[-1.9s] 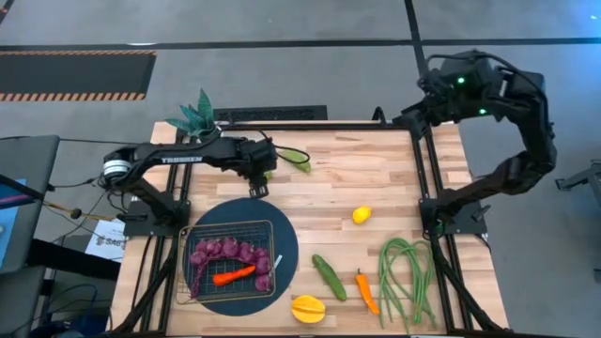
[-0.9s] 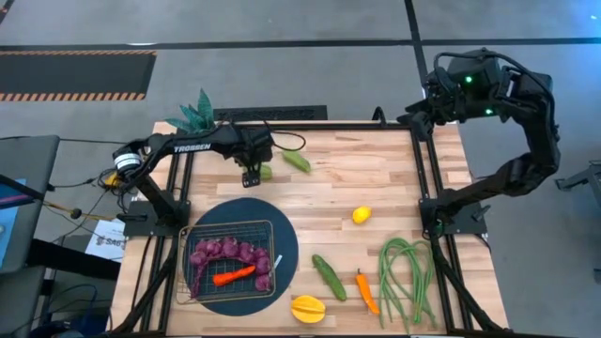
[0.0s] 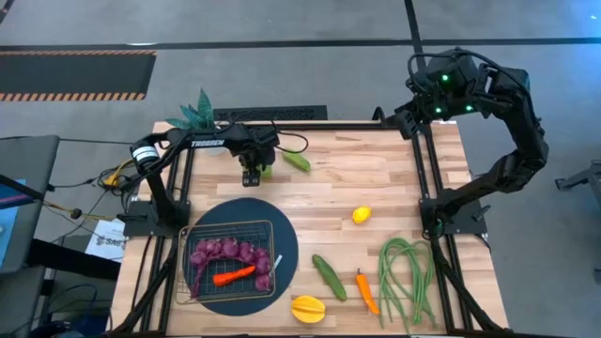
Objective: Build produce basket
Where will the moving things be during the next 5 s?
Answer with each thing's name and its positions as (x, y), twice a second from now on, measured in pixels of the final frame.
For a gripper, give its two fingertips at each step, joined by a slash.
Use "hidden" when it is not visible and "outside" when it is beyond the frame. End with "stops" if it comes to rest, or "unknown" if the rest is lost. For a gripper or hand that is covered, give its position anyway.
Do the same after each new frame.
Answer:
green artichoke: (259, 171) (263, 170) (269, 175) (252, 216) (246, 242) (252, 242) (257, 234) (261, 228) stops
robot's left gripper: (254, 163)/(254, 175) (255, 164)/(257, 174) (260, 168)/(261, 180) (228, 209)/(232, 221) (243, 238)/(245, 249) (244, 233)/(244, 244) (245, 228)/(250, 247) (266, 207)/(270, 229) (256, 133)/(270, 154) (254, 125)/(264, 148) (261, 124)/(269, 148)
robot's right gripper: (384, 121)/(394, 113) (384, 121)/(394, 113) (385, 122)/(394, 112) (385, 123)/(393, 111) (385, 123)/(393, 111) (385, 123)/(393, 111) (385, 123)/(393, 111) (385, 123)/(393, 111) (380, 152)/(389, 144) (401, 219)/(414, 217) (406, 252)/(420, 252)

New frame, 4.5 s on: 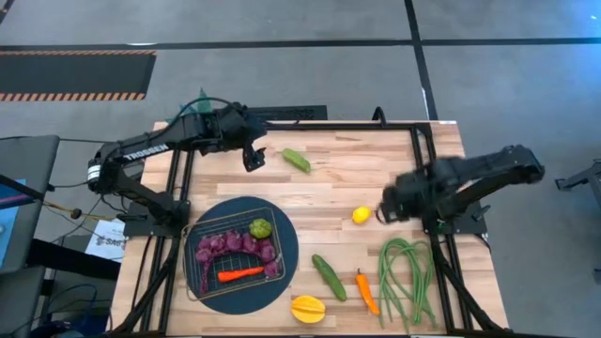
robot's right gripper: (401, 219)/(414, 217) (406, 252)/(420, 252) (410, 278)/(425, 279) (404, 297)/(418, 297) (369, 280)/(382, 281) (361, 290)/(373, 289) (354, 296)/(365, 295) (361, 290)/(371, 288) (355, 283)/(365, 281) (353, 281)/(365, 278) (358, 281)/(374, 276)

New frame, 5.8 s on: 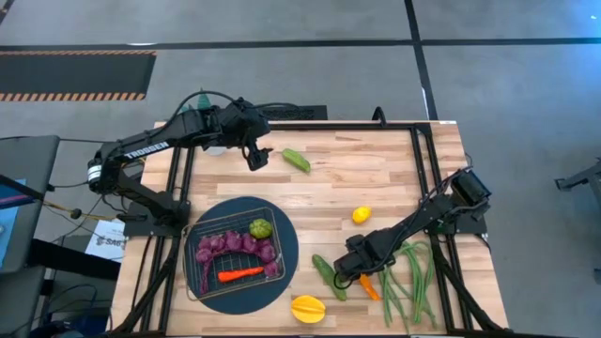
green artichoke: (261, 228) (261, 228) (261, 228) (261, 228) (261, 228) (260, 228) (252, 229) (245, 230) stops
orange chili pepper: (365, 280) (365, 278) (356, 230) (337, 182) (301, 190) (278, 207) (280, 212) (282, 217) (279, 219) (275, 232) (257, 244)
wire basket: (234, 253) (234, 253) (234, 253) (234, 253) (234, 253) (233, 254) (227, 256) (221, 258) stops
string of purple onions: (236, 252) (236, 252) (236, 252) (236, 252) (236, 252) (235, 252) (229, 254) (223, 256) stops
robot's left gripper: (263, 126)/(271, 149) (268, 132)/(276, 155) (280, 139)/(279, 167) (244, 134)/(230, 169) (215, 90)/(226, 120) (223, 97)/(235, 125) (240, 109)/(246, 136) (250, 116)/(251, 144) (254, 113)/(253, 142) (250, 109)/(254, 135) (243, 126)/(246, 150)
robot's right gripper: (353, 276)/(368, 272) (354, 268)/(358, 267) (343, 221)/(347, 218) (325, 158)/(327, 155) (286, 191)/(286, 188) (265, 208)/(266, 204) (260, 227)/(260, 223) (269, 219)/(269, 214) (269, 220)/(269, 216) (266, 235)/(265, 230) (246, 245)/(245, 240)

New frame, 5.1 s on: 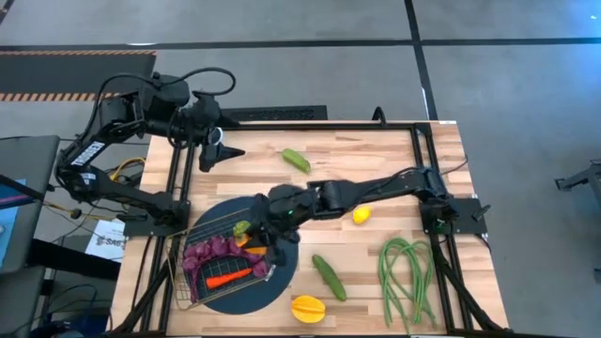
orange chili pepper: (254, 246) (252, 248) (262, 236) (266, 239) (263, 258) (259, 268) stops
wire basket: (221, 258) (222, 258) (231, 255) stops
string of purple onions: (223, 256) (224, 256) (232, 253) stops
orange carrot: (228, 278) (229, 277) (240, 273) (246, 271) (243, 273) (238, 272) stops
robot's left gripper: (241, 127)/(244, 152) (233, 124)/(236, 150) (228, 125)/(231, 151) (227, 126)/(230, 153) (227, 126)/(230, 153) (227, 123)/(236, 147) (280, 138)/(281, 162) (307, 146)/(302, 163) (303, 153)/(299, 168) (298, 153)/(294, 168) (297, 153)/(295, 164)
robot's right gripper: (242, 246)/(241, 241) (238, 246)/(238, 241) (252, 235)/(252, 230) (249, 242)/(249, 238) (250, 243)/(252, 229) (276, 207)/(280, 192) (356, 159)/(365, 146) (393, 151)/(399, 137) (399, 160)/(403, 145) (392, 164)/(396, 149) (391, 166)/(394, 151)

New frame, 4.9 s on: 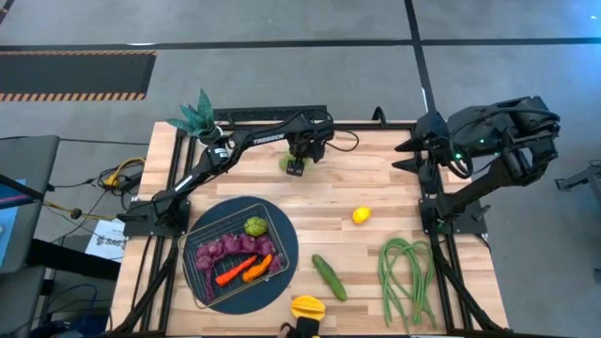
light green gourd: (295, 160) (286, 157) (269, 167) (225, 231) (216, 283) (225, 272) (234, 260) stops
robot's left gripper: (298, 152)/(295, 166) (292, 160)/(292, 163) (273, 154)/(274, 159) (226, 229)/(228, 233) (214, 273)/(215, 278) (229, 248)/(230, 253) (237, 245)/(240, 253) (238, 242)/(245, 258) (244, 228)/(251, 245) stops
robot's right gripper: (391, 167)/(395, 152) (391, 147)/(394, 140) (391, 142)/(392, 140) (380, 146)/(382, 144) (354, 172)/(356, 170) (356, 183)/(357, 183) (360, 186)/(361, 185) (363, 200)/(364, 197) (374, 262)/(376, 258) (348, 300)/(355, 289) (381, 294)/(391, 282)

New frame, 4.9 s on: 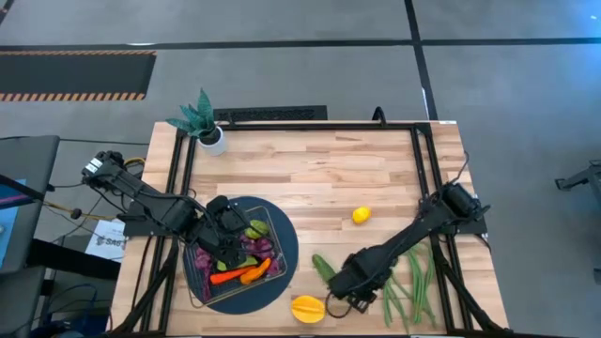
bundle of long green beans: (407, 279) (407, 279) (406, 278) (405, 278) (392, 263) (367, 225) (344, 187) (335, 180) (335, 184) (336, 187) (336, 190)
robot's left gripper: (243, 224)/(249, 242) (244, 225)/(250, 242) (246, 225)/(253, 243) (250, 227)/(256, 244) (256, 225)/(263, 242) (269, 214)/(277, 231) (292, 209)/(297, 228) (305, 191)/(310, 209) (316, 188)/(317, 207) (296, 187)/(300, 207) (281, 171)/(287, 189)
robot's right gripper: (374, 295)/(383, 283) (395, 299)/(408, 293) (415, 302)/(429, 300) (409, 300)/(418, 299) (408, 285)/(409, 285) (381, 224)/(382, 224) (361, 199)/(361, 199) (352, 195)/(353, 195) (352, 195)/(352, 194) (353, 200)/(353, 199) (352, 201)/(352, 200)

